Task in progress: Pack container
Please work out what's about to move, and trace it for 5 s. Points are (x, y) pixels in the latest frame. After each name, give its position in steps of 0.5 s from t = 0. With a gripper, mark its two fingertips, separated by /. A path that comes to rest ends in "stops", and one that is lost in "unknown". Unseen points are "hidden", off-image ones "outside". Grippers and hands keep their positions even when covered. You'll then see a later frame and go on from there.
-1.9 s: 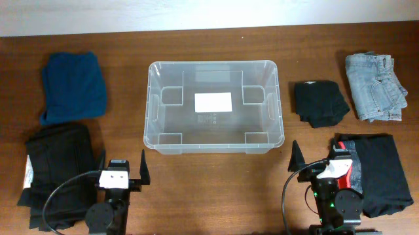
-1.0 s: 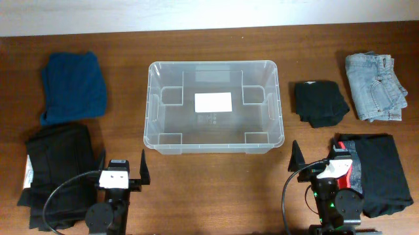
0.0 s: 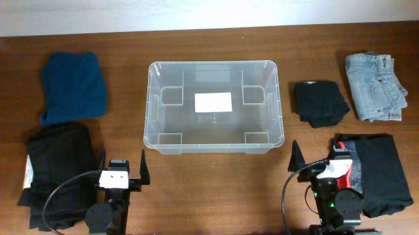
robot's right gripper: (296, 142)/(330, 141) (293, 143)/(326, 141) (265, 161)/(292, 138) (283, 152)/(321, 129) (313, 103)/(357, 97) (359, 93)/(392, 118) (396, 125)/(410, 163) (394, 144)/(395, 181) (394, 143)/(395, 180) (389, 127)/(399, 157) (368, 129)/(395, 153)

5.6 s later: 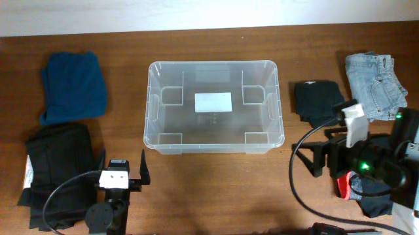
robot's left gripper: (104, 151)/(141, 152) (104, 151)/(141, 152) (104, 151)/(141, 152) (104, 151)/(140, 151) (99, 147)/(137, 147) (81, 135)/(127, 139) (59, 100)/(111, 113) (18, 126)/(70, 114) (37, 124)/(79, 120) (28, 128)/(68, 124) (50, 129)/(87, 126)
robot's right gripper: (289, 145)/(318, 134) (325, 126)/(368, 122) (352, 115)/(396, 119) (375, 118)/(416, 133) (373, 116)/(414, 130) stops

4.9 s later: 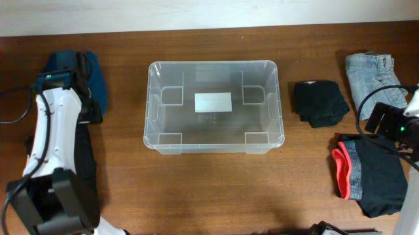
large black folded garment with white tag: (60, 176) (60, 176) (60, 176) (60, 176) (60, 176) (60, 177) (58, 178) (54, 180) (52, 181) (52, 181) (54, 174)
robot's left gripper: (49, 126)/(86, 123) (49, 146)/(84, 143) (63, 152)/(96, 150) (70, 160)/(102, 159) (65, 159)/(96, 159) (60, 167)/(90, 165) (56, 166)/(86, 164) (52, 164)/(79, 164) (59, 164)/(75, 164) (69, 165)/(73, 165) (69, 160)/(74, 159)

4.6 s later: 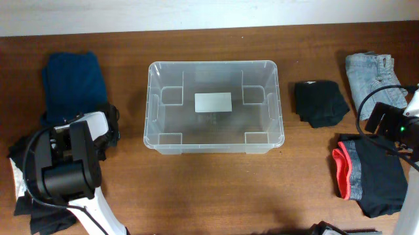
large black folded garment with white tag: (52, 181) (55, 172) (65, 142) (64, 120) (64, 99) (141, 74) (188, 82) (199, 99) (202, 107) (208, 104) (213, 111)
robot's left gripper: (69, 165)/(73, 165) (70, 154)/(75, 153) (62, 129)/(67, 127) (47, 120)/(53, 116) (47, 100)/(53, 96) (127, 60)/(134, 58) (192, 76)/(198, 76) (186, 94)/(192, 94) (195, 98)/(200, 98) (200, 92)/(210, 93) (200, 85)/(218, 88)

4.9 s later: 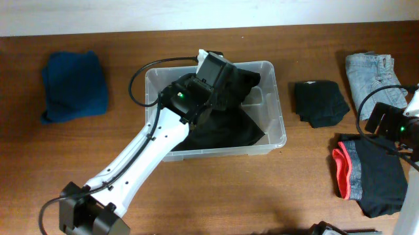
robot's left gripper: (201, 86)/(217, 88) (196, 77)/(220, 81) (213, 92)/(213, 92) (216, 106)/(216, 106) (218, 109)/(218, 109) (207, 96)/(207, 96) (197, 105)/(197, 105) (199, 113)/(199, 113) (198, 122)/(198, 122) (180, 127)/(180, 127) (189, 116)/(189, 116)

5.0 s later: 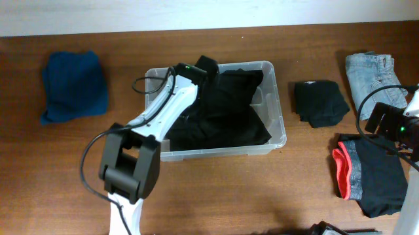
large black folded garment with white tag: (215, 110) (215, 110) (215, 110) (214, 111) (212, 113) (207, 119) stops
clear plastic bin: (213, 110) (213, 110) (213, 110) (213, 111) (212, 112) (205, 118) stops
robot's left gripper: (189, 116)/(189, 116) (209, 100)/(209, 100) (219, 98)/(219, 98) (214, 106)/(214, 106) (210, 114)/(210, 114) (201, 124)/(201, 124) (209, 114)/(209, 114) (216, 112)/(216, 112) (222, 106)/(222, 106) (231, 82)/(233, 82) (236, 95)/(237, 95)

